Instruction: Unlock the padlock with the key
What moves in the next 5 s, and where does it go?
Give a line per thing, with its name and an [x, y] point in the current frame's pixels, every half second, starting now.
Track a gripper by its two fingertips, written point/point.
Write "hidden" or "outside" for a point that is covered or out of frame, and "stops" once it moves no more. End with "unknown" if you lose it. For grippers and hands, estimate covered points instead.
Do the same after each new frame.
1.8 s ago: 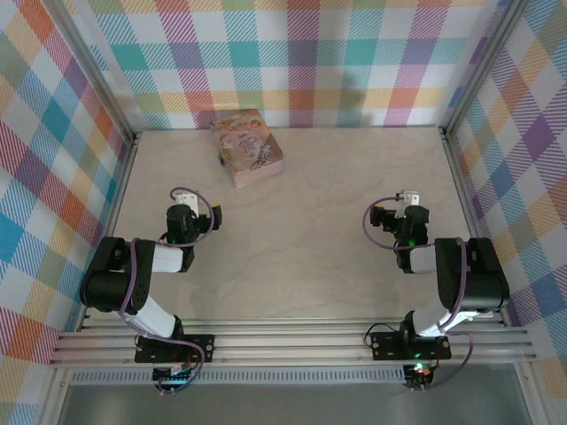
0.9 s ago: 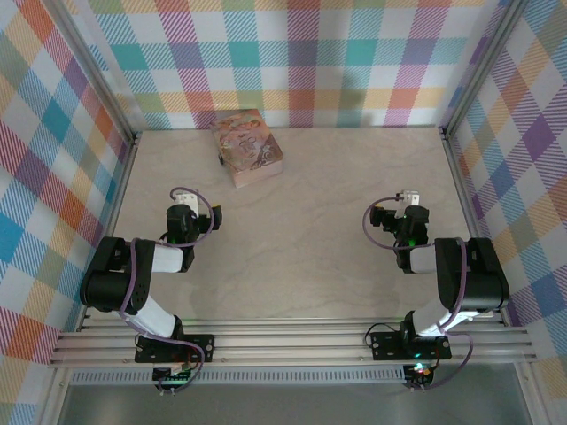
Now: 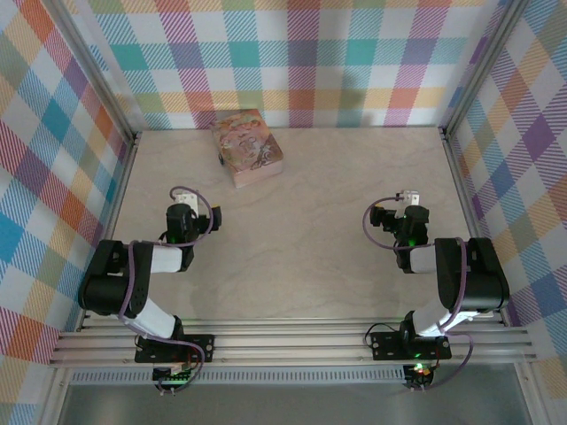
pink illustrated tin box: [247, 149] [248, 149] [248, 149] [298, 180] [317, 193] [314, 192] [309, 186] [305, 181] [302, 179] stops
small blue padlock: [221, 159] hidden hidden [291, 212] [291, 211] [294, 210] [300, 207] [305, 205] [305, 203] stops
robot's left gripper: [183, 209]/[212, 207] [198, 151]/[220, 145] [226, 172]/[238, 166] [283, 206]/[300, 205] [237, 169]/[254, 165] [272, 169]/[287, 166] [261, 207]/[276, 202] [266, 196]/[279, 190] [255, 185]/[272, 179] [200, 183]/[220, 174] [188, 202]/[199, 197]
robot's right gripper: [378, 205]/[407, 207] [383, 171]/[412, 177] [361, 185]/[385, 196] [348, 176]/[371, 188] [331, 194]/[355, 208] [336, 209]/[360, 225] [323, 190]/[345, 199] [316, 162]/[335, 170] [310, 149]/[335, 157] [319, 156]/[345, 164] [297, 192]/[322, 198]

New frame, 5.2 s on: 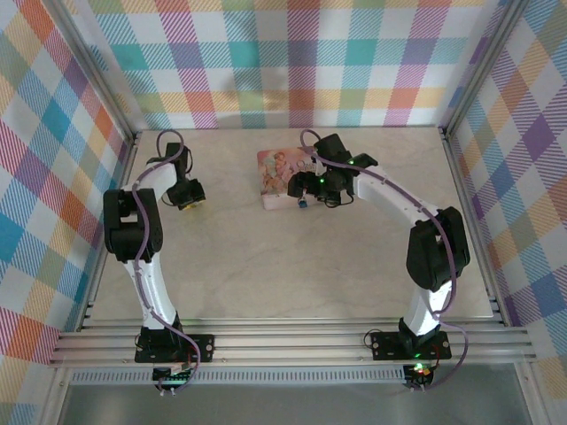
small silver key: [195, 205] hidden hidden hidden [241, 191] [244, 191] [244, 192] [247, 196] [254, 203] [258, 209] [259, 212]
robot's left gripper: [189, 205]/[199, 201] [192, 206]/[194, 205] [203, 196]/[203, 196] [226, 190]/[226, 190] [239, 192]/[239, 192] [243, 191]/[243, 191] [242, 193]/[242, 193] [241, 193]/[242, 193] [233, 187]/[243, 187] [247, 193]/[253, 200] [256, 199]/[259, 204]
robot's right gripper: [293, 193]/[319, 198] [292, 195]/[317, 201] [287, 198]/[307, 203] [274, 195]/[285, 192] [252, 198]/[263, 185] [240, 204]/[248, 192] [240, 197]/[243, 192] [242, 202]/[243, 202] [252, 207]/[252, 207] [259, 218]/[259, 217] [259, 218]/[259, 218]

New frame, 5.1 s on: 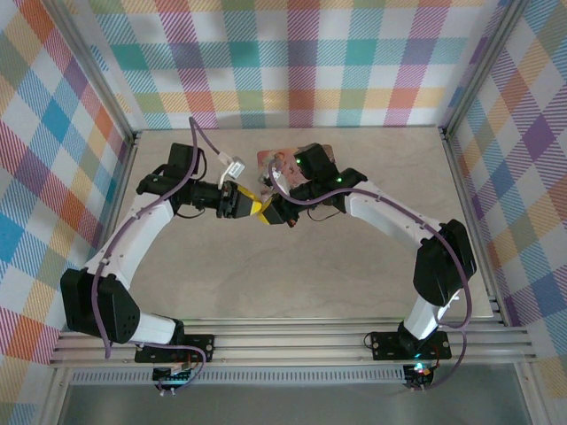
small silver key: [260, 212] [257, 209] [253, 190] [260, 173] [266, 172] [266, 171] [265, 171] [276, 184] [279, 200] stops
robot's left gripper: [258, 202]/[261, 207] [260, 204]/[260, 204] [251, 189]/[251, 189] [256, 170]/[256, 170] [263, 170]/[263, 170] [263, 169]/[263, 169] [261, 170]/[263, 167] [240, 170]/[250, 175] [262, 194]/[266, 203] [274, 201]/[277, 208] [279, 205]/[279, 205]
robot's right gripper: [259, 218]/[259, 218] [258, 217]/[260, 213] [283, 185]/[292, 186] [281, 168]/[287, 175] [269, 166]/[273, 172] [267, 169]/[267, 170] [265, 169]/[265, 169] [280, 174]/[280, 173] [285, 197]/[286, 196] stops

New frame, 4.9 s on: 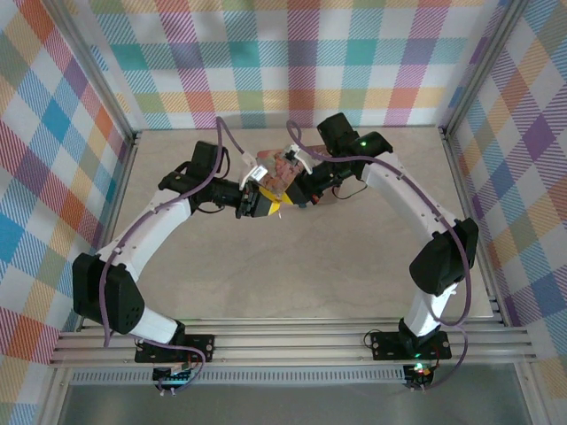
small silver key: [280, 205] [280, 203] [279, 185] [278, 181] [277, 182] [278, 183] [279, 184] [280, 181] [281, 181] stops
robot's left gripper: [278, 204]/[279, 207] [278, 200]/[278, 200] [277, 183]/[277, 183] [277, 181]/[277, 181] [275, 182]/[275, 182] [276, 186]/[276, 186] [268, 186]/[275, 187] [276, 178]/[279, 178] [278, 181]/[281, 181] [281, 183]/[283, 183] [282, 184]/[282, 184]
robot's right gripper: [283, 199]/[283, 199] [284, 192]/[291, 186] [282, 172]/[288, 173] [276, 175]/[278, 176] [274, 174]/[276, 176] [273, 172]/[274, 172] [279, 173]/[280, 172] [278, 175]/[279, 174] [278, 170]/[278, 170] stops

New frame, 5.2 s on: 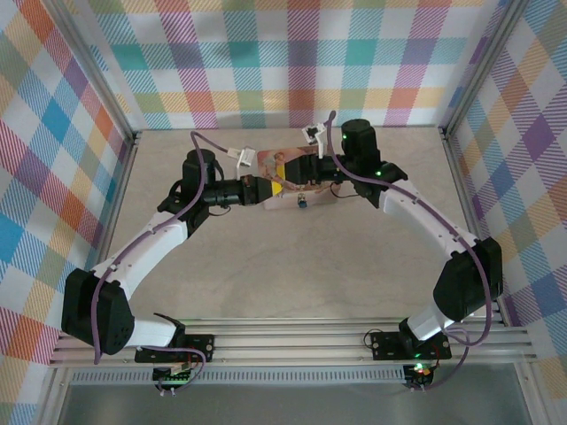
pink illustrated tin box: [299, 178] [299, 178] [298, 182] [298, 191] [300, 199] [300, 199] [300, 199] [300, 199] [300, 196] [300, 196] [297, 199]
small blue padlock: [302, 202] [303, 202] [300, 206] [298, 217] [298, 226] hidden hidden hidden hidden hidden hidden
small silver key: [283, 186] [273, 197] [262, 211] [251, 231] [250, 242] [250, 246] [253, 247] [253, 248] [253, 249] [254, 247] [263, 245]
robot's left gripper: [280, 188]/[280, 188] [269, 199]/[269, 199] [259, 213]/[259, 213] [247, 238]/[247, 238] [247, 248]/[247, 247] [247, 252]/[247, 252] [250, 252]/[250, 252] stops
robot's right gripper: [279, 170]/[286, 168] [291, 158]/[303, 158] [297, 185]/[306, 183] [295, 203]/[304, 202] [300, 209]/[313, 207] [296, 237]/[311, 237] [292, 231]/[307, 231] [290, 227]/[304, 228] [295, 224]/[305, 225] [296, 223]/[303, 223] [294, 228]/[300, 227]

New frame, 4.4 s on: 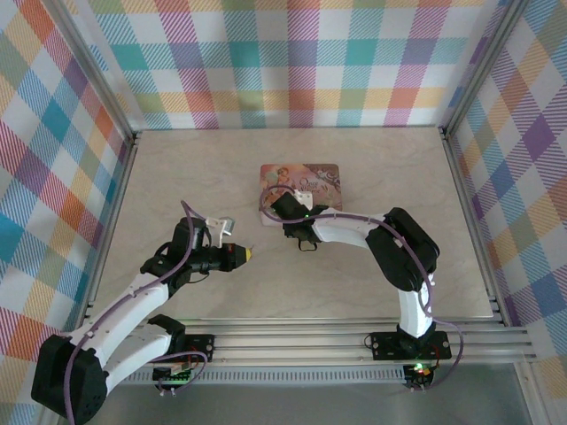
pink illustrated tin box: [300, 195] [298, 199] [295, 202] [292, 206] stops
small silver key: [252, 248] [262, 245] [271, 243] [280, 240] [284, 240] [287, 239] stops
robot's left gripper: [249, 254]/[249, 254] [251, 252]/[251, 253] [267, 248]/[267, 248] [277, 244]/[277, 244] [282, 246]/[282, 246] [284, 245]/[284, 245] stops
robot's right gripper: [296, 223]/[303, 223] [295, 226]/[301, 226] [293, 229]/[299, 229] [290, 230]/[295, 231] stops

